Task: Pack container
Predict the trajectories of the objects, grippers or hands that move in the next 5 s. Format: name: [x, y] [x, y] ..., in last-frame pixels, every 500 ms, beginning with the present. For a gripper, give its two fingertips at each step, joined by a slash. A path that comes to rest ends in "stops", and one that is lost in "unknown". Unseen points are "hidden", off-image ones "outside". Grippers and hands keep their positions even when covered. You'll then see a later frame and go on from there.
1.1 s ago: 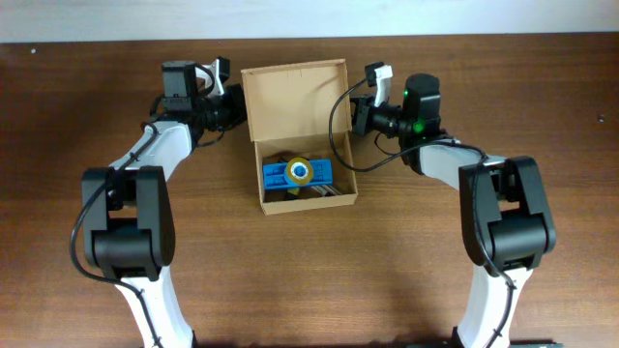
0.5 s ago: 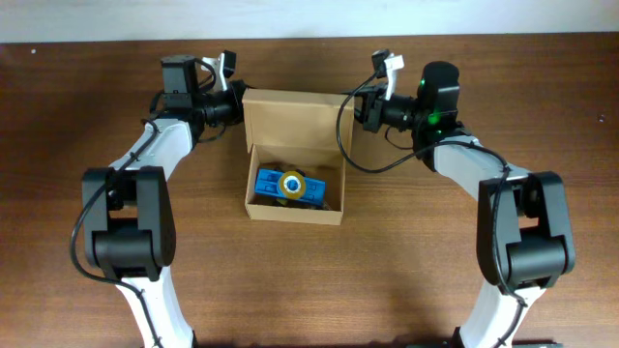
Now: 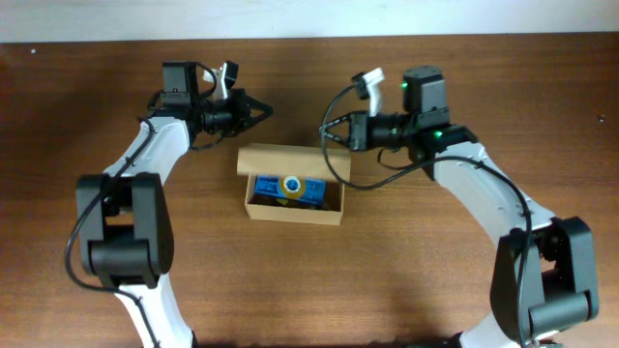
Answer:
robot's left gripper: [272, 111]/[272, 111] [240, 134]/[240, 134] [229, 152]/[229, 152] [227, 154]/[230, 153] [185, 132]/[233, 114] [132, 199]/[195, 190] [145, 263]/[203, 259] [167, 263]/[219, 264] [168, 263]/[219, 264] [136, 269]/[193, 260] [158, 263]/[209, 260]
robot's right gripper: [319, 133]/[319, 133] [301, 184]/[301, 184] [307, 191]/[307, 191] [308, 191]/[308, 191] [280, 152]/[326, 136] [366, 197]/[415, 154] [405, 266]/[453, 221] [404, 276]/[449, 233] stops

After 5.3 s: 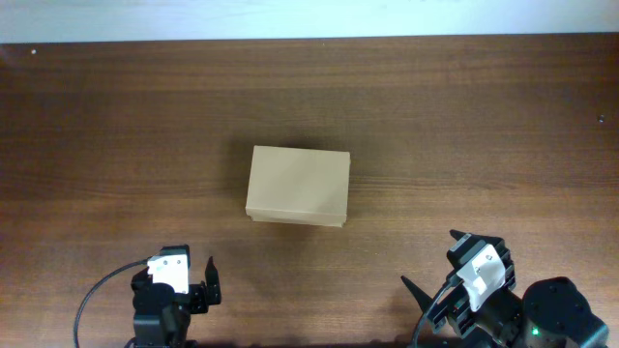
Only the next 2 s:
robot's right gripper: [404, 276]/[449, 233] [404, 276]/[450, 233] [427, 255]/[479, 237] [431, 254]/[479, 253] [428, 256]/[475, 255]

